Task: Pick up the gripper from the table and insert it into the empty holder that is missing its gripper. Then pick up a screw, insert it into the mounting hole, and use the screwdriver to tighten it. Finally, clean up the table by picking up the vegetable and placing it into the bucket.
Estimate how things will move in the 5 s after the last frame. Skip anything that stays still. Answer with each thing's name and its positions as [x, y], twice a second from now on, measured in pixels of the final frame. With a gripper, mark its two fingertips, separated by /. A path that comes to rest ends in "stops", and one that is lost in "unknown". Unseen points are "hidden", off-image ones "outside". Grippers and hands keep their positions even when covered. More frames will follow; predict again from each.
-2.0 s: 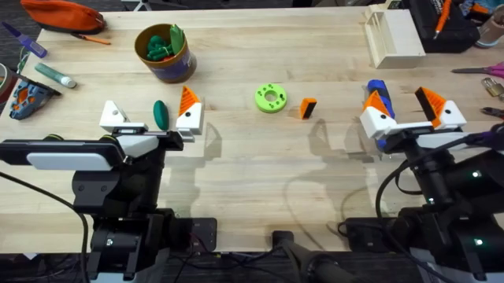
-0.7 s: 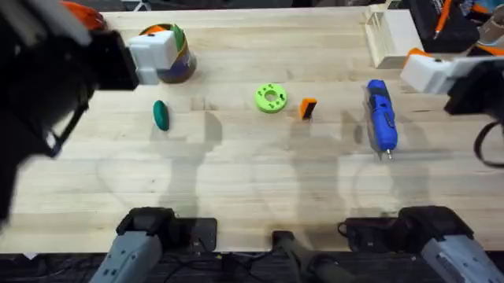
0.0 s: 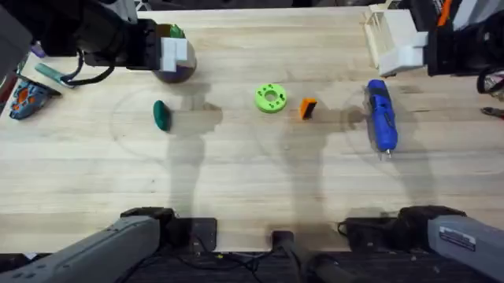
robot's left gripper: [135, 60]/[181, 60] [123, 85]/[168, 81] [146, 109]/[181, 103] [147, 119]/[180, 112] [163, 114]/[163, 114] [163, 113]/[163, 113] [151, 75]/[151, 75] [124, 64]/[149, 61] [136, 48]/[184, 47] [175, 43]/[218, 48] [172, 99]/[217, 103]

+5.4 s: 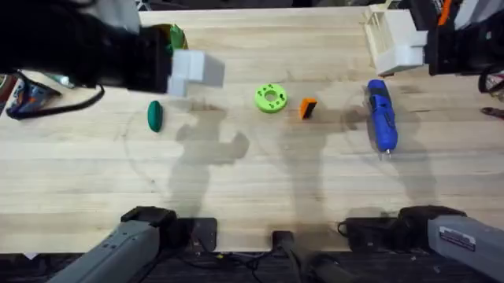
robot's left gripper: [169, 74]/[216, 75] [163, 25]/[215, 35] [162, 55]/[211, 70] [195, 85]/[235, 111] [211, 91]/[246, 122] [237, 114]/[261, 152] [246, 129]/[265, 172] [249, 135]/[266, 179] stops

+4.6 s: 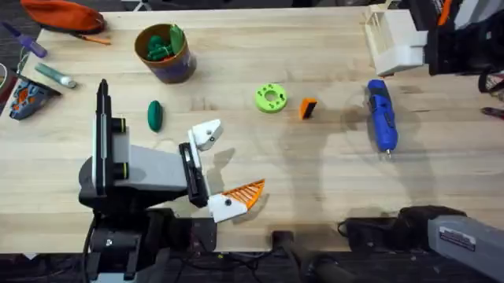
robot's right gripper: [386, 70]/[435, 68] [386, 70]/[435, 68] [386, 80]/[435, 82] [354, 93]/[398, 97] [318, 75]/[368, 72] [299, 88]/[344, 86] [301, 99]/[341, 100] [295, 100]/[330, 100] [296, 107]/[326, 107] [297, 107]/[319, 106] [300, 108]/[320, 107]

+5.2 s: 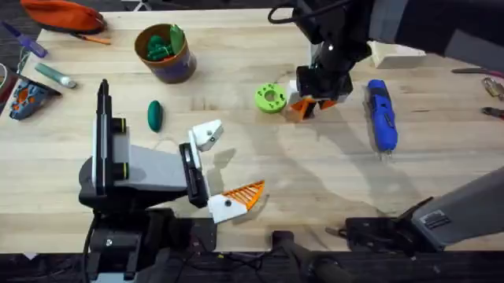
orange gripper finger with black pad: [308, 108] [308, 108] [308, 108] [305, 108] [291, 103] [278, 107] [266, 126] [260, 133] [259, 133] [257, 135] [255, 138]
robot's right gripper: [301, 106]/[319, 106] [304, 106]/[315, 105] [307, 104]/[310, 104] [309, 103]/[309, 103] [311, 73]/[311, 73] [282, 101]/[282, 101] [275, 121]/[275, 121] [275, 132]/[275, 132] [270, 127]/[270, 127] [268, 133]/[268, 133] [269, 137]/[269, 137]

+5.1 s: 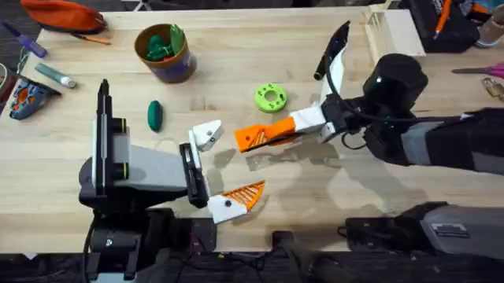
orange gripper finger with black pad: [255, 138] [247, 132] [243, 133] [242, 134] [240, 134] [240, 134] [237, 137] stops
robot's right gripper: [269, 136]/[269, 136] [263, 128]/[263, 128] [257, 128]/[257, 128] [253, 133]/[253, 133] [251, 129]/[251, 129] [254, 132]/[254, 132] [252, 136]/[252, 136] stops

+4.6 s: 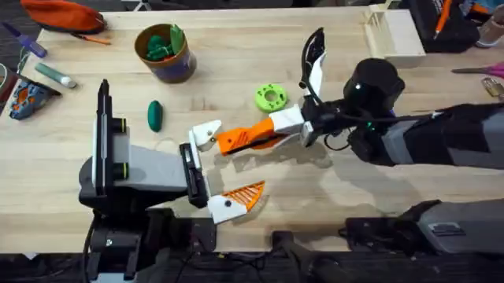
orange gripper finger with black pad: [236, 141] [235, 140] [233, 139] [231, 137] [228, 137] [224, 136] [219, 136] stops
robot's right gripper: [251, 138]/[251, 138] [249, 136]/[249, 136] [248, 136]/[248, 136] [247, 134]/[247, 134] [241, 135]/[241, 135] [236, 131]/[236, 131] [233, 131]/[233, 131] [229, 132]/[229, 132] [229, 131]/[229, 131] stops

